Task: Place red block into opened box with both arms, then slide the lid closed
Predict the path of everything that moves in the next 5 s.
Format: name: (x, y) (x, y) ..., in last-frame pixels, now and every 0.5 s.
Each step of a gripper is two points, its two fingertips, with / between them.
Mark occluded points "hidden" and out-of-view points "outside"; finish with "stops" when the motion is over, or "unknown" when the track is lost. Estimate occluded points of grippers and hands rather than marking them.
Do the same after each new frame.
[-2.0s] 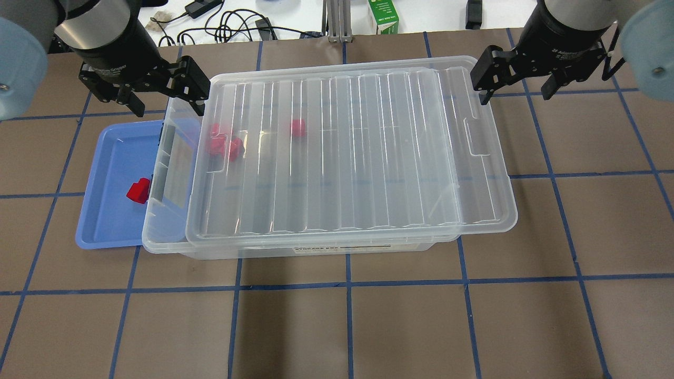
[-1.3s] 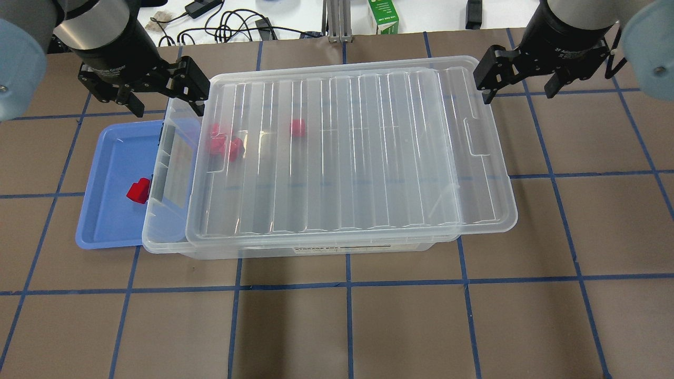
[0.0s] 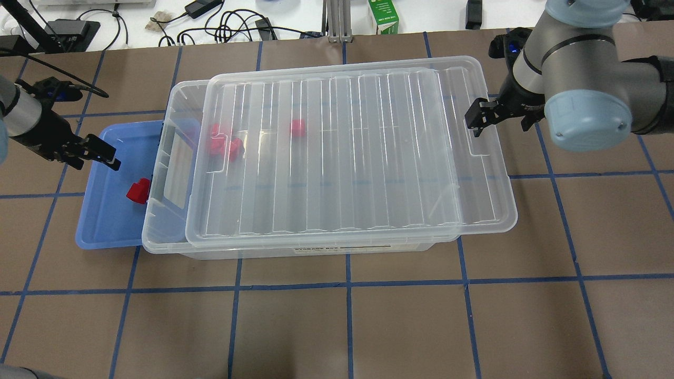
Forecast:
clear plastic lid: (349, 152) (366, 152) (386, 152) (408, 152) (425, 152) stops
red block: (139, 191) (139, 191) (134, 185) (124, 174) (110, 160) (120, 131) (186, 127) (224, 157) (236, 183) (236, 199) (236, 204)
robot's left gripper: (82, 166)/(117, 166) (110, 185)/(141, 186) (126, 197)/(153, 199) (131, 193)/(143, 193) (107, 170)/(120, 171) (114, 135)/(128, 137) (185, 135)/(199, 137) (223, 164)/(237, 165) (225, 180)/(245, 181) (200, 155)/(238, 157) (159, 111)/(207, 111)
robot's right gripper: (478, 131)/(522, 127) (494, 136)/(538, 131) (530, 137)/(573, 129) (555, 137)/(598, 129) (561, 134)/(606, 126) (577, 124)/(627, 115) (572, 117)/(628, 112) (510, 92)/(569, 91) (448, 72)/(505, 69) (447, 72)/(504, 68) (523, 69)/(579, 61)

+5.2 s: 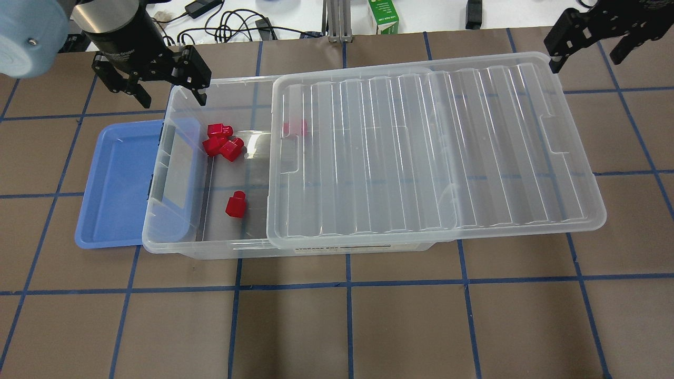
clear plastic lid: (427, 151) (427, 151) (427, 151) (427, 151) (425, 151) (415, 153) (381, 158) (348, 163) (331, 165) (322, 165) (319, 165)
robot's right gripper: (554, 68)/(610, 61) (547, 67)/(605, 62) (555, 72)/(612, 63) (609, 107)/(658, 99) (592, 136)/(637, 129) (567, 137)/(612, 131) (525, 136)/(570, 132) (498, 137)/(543, 133) (475, 135)/(520, 132) (473, 128)/(519, 125) (489, 94)/(542, 89)

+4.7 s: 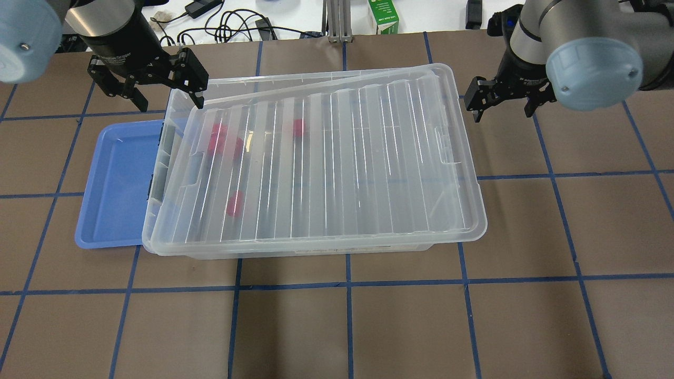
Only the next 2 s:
robot's right gripper: (478, 118)/(525, 114) (487, 87)/(543, 82) (450, 92)/(508, 87) stops

